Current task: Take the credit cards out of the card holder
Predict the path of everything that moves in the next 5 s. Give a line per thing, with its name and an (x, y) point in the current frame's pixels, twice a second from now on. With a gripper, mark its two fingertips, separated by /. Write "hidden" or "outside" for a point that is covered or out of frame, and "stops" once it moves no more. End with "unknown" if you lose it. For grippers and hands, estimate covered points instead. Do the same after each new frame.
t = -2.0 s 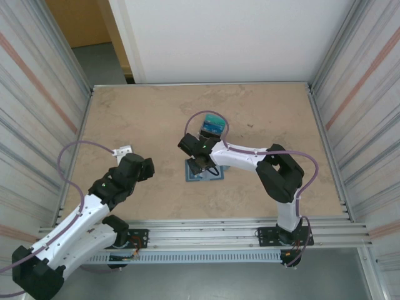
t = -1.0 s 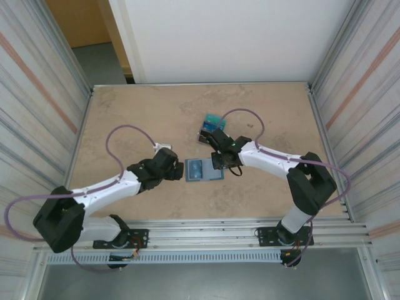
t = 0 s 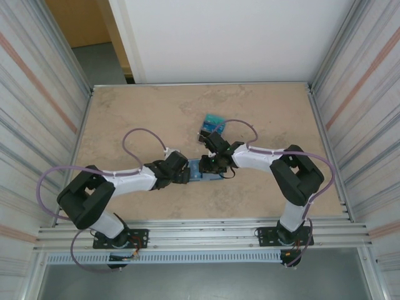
blue card holder: (204, 169) (204, 169) (203, 169) (202, 169) (201, 170) (199, 170) (198, 171) stops
robot's right gripper: (200, 169)/(205, 169) (198, 170)/(203, 170) (197, 170)/(201, 170) (195, 169)/(198, 170) (192, 167)/(195, 168) (190, 170)/(194, 171) (189, 172)/(191, 173) (190, 170)/(192, 171) (192, 168)/(193, 169) (192, 169)/(193, 170) (195, 170)/(195, 170)

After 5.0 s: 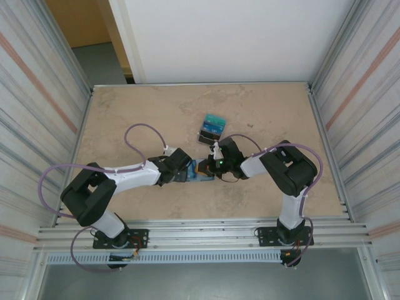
blue credit card: (191, 169) (191, 169) (189, 168) (189, 168) (192, 168) (196, 166) (203, 156) (208, 134) (210, 124) stops
robot's left gripper: (161, 167)/(182, 169) (160, 167)/(182, 169) (161, 167)/(182, 169) (161, 166)/(183, 168) (161, 166)/(183, 168) (160, 166)/(182, 168) (158, 165)/(179, 167) (157, 158)/(179, 159) (155, 156)/(178, 156) (153, 155)/(176, 154) (151, 156)/(174, 155)
robot's right gripper: (195, 170)/(195, 170) (193, 169)/(195, 171) (191, 167)/(192, 169) (191, 167)/(192, 168) (194, 167)/(194, 167) (199, 166)/(199, 166) (206, 159)/(206, 159) (210, 135)/(211, 135) (213, 122)/(214, 122) stops

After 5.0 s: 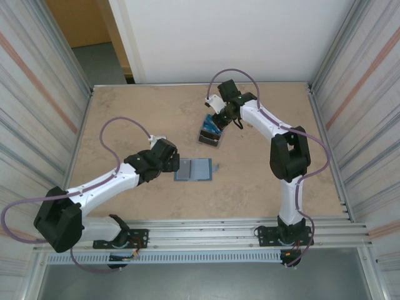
robot's left gripper: (151, 156)/(174, 155) (151, 156)/(174, 155) (151, 156)/(174, 155) (151, 156)/(174, 155) (151, 156)/(174, 155) (140, 160)/(163, 155) (125, 167)/(147, 158) (122, 170)/(143, 160) stops
robot's right gripper: (215, 120)/(215, 120) (215, 120)/(215, 120) (215, 122)/(215, 122) (214, 124)/(215, 122) (213, 124)/(215, 122) (196, 145)/(202, 140) (184, 166)/(196, 160) (174, 174)/(184, 168) (174, 178)/(185, 172) (177, 176)/(184, 172) (183, 177)/(190, 174)

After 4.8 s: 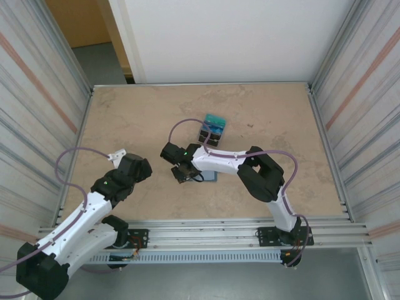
blue card holder: (198, 170) (202, 171) (203, 170) (205, 169) (207, 168) (207, 167) stops
robot's left gripper: (122, 171)/(143, 161) (122, 171)/(143, 161) (123, 171)/(144, 161) (124, 170)/(145, 160) (125, 167)/(146, 158) (132, 164)/(153, 156) (141, 162)/(163, 157) (154, 157)/(177, 156) (163, 162)/(185, 162) (170, 164)/(191, 165) (170, 166)/(191, 166)
robot's right gripper: (180, 177)/(187, 173) (184, 176)/(191, 173) (184, 176)/(191, 173) (188, 172)/(196, 169) (197, 170)/(204, 168) (211, 174)/(218, 172) (215, 173)/(223, 172) (224, 161)/(233, 161) (212, 164)/(217, 164) (202, 165)/(206, 165) (202, 167)/(206, 168)

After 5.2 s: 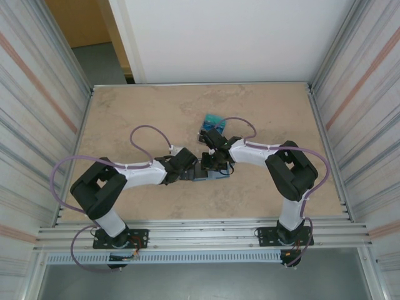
robot's left gripper: (170, 166)/(191, 167) (170, 167)/(191, 167) (169, 167)/(190, 167) (167, 167)/(188, 167) (166, 167)/(187, 168) (165, 167)/(187, 168) (165, 167)/(187, 168) (165, 167)/(186, 168) (165, 167)/(186, 168) (164, 167)/(185, 168) (159, 165)/(181, 165)
robot's right gripper: (202, 167)/(206, 168) (201, 168)/(205, 168) (200, 167)/(204, 168) (197, 165)/(200, 166) (198, 165)/(200, 166) (199, 163)/(201, 164) (200, 162)/(202, 163) (201, 162)/(202, 163) (202, 162)/(203, 163) (205, 161)/(205, 161) (211, 162)/(212, 162)

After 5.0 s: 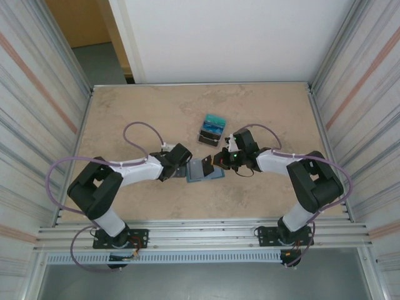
black credit card: (208, 166) (211, 159) (216, 135) (212, 129) (209, 127) (209, 131) (209, 134) (209, 135) hidden (209, 135) (209, 135)
robot's left gripper: (159, 165)/(181, 165) (160, 162)/(181, 162) (168, 163)/(190, 165) (168, 165)/(190, 167) (164, 164)/(185, 166) (163, 164)/(185, 166) (163, 163)/(184, 165) (163, 161)/(184, 162) (150, 162)/(172, 160) (133, 169)/(155, 162) (127, 172)/(148, 163)
robot's right gripper: (211, 162)/(211, 162) (215, 155)/(215, 155) (220, 132)/(220, 131) (215, 126)/(216, 126) (212, 124)/(212, 123) (213, 128)/(213, 128) (210, 131)/(211, 130) (210, 130)/(213, 127) (204, 142)/(213, 135) (194, 167)/(205, 161) (187, 176)/(197, 170)

